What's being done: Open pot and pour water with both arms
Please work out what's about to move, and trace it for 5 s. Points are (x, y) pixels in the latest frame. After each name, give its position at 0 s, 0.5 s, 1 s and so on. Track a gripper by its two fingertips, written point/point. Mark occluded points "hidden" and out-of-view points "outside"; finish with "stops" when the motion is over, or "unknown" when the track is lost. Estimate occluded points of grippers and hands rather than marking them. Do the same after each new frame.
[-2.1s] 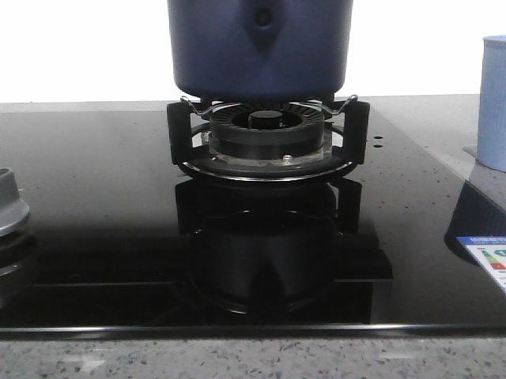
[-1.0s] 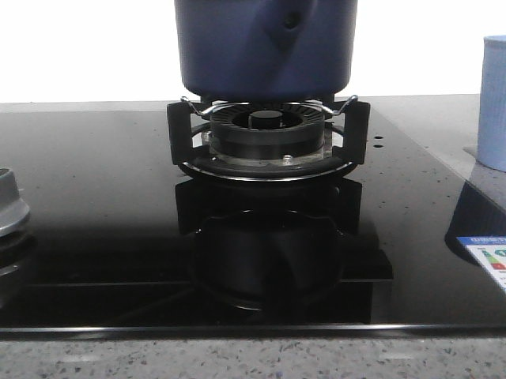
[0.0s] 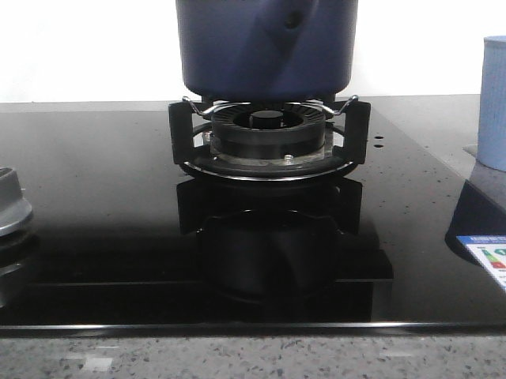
light blue cup: (494, 105) (494, 105) (494, 105) (494, 105) (493, 103) (492, 89) (480, 28) hidden hidden hidden hidden
right gripper: outside outside outside outside (489, 90)/(501, 85) (475, 85)/(493, 77) (459, 5)/(482, 2) outside outside outside outside

